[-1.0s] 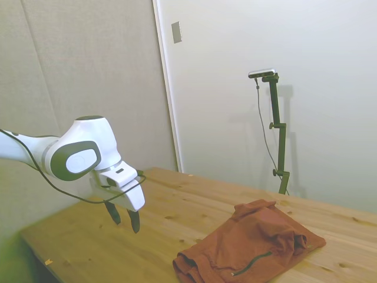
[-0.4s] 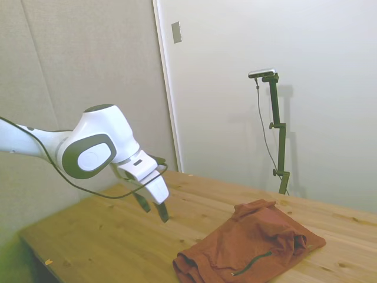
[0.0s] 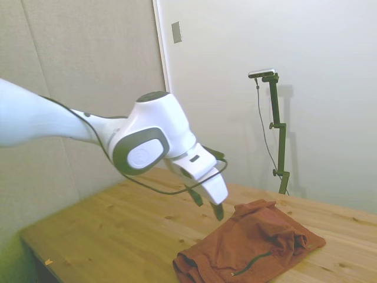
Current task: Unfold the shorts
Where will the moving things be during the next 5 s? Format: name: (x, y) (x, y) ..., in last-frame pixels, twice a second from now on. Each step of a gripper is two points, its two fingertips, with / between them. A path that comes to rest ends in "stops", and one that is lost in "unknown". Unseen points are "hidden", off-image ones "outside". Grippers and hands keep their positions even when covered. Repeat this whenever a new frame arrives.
rust-orange shorts: (249, 245) (249, 245) (249, 245) (249, 245) (249, 245) (249, 244) (249, 243) (246, 240) (241, 238) stops
robot gripper: (200, 206)/(220, 221) (265, 210)/(287, 231) (280, 219)/(301, 243) (280, 224)/(301, 247) (280, 226)/(298, 246) (272, 213)/(284, 226) (265, 200)/(271, 205) (226, 180)/(229, 182) (188, 180)/(191, 181) (186, 179)/(191, 180) (187, 183)/(201, 184)

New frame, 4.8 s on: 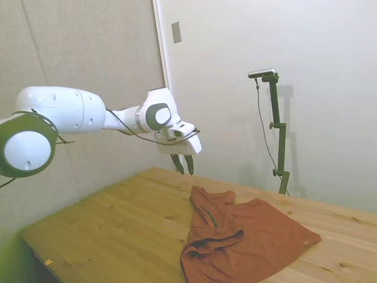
rust-orange shorts: (242, 241) (242, 241) (242, 241) (242, 241) (242, 241) (242, 241) (241, 240) (229, 239) (218, 238) (210, 238) (204, 239)
robot gripper: (183, 175)/(191, 175) (194, 196)/(215, 198) (206, 211)/(229, 215) (218, 226)/(243, 231) (225, 234)/(246, 238) (228, 235)/(241, 238) (224, 234)/(228, 235) (185, 232)/(189, 232) (146, 230)/(149, 229) (122, 232)/(128, 230) (107, 236)/(118, 233)

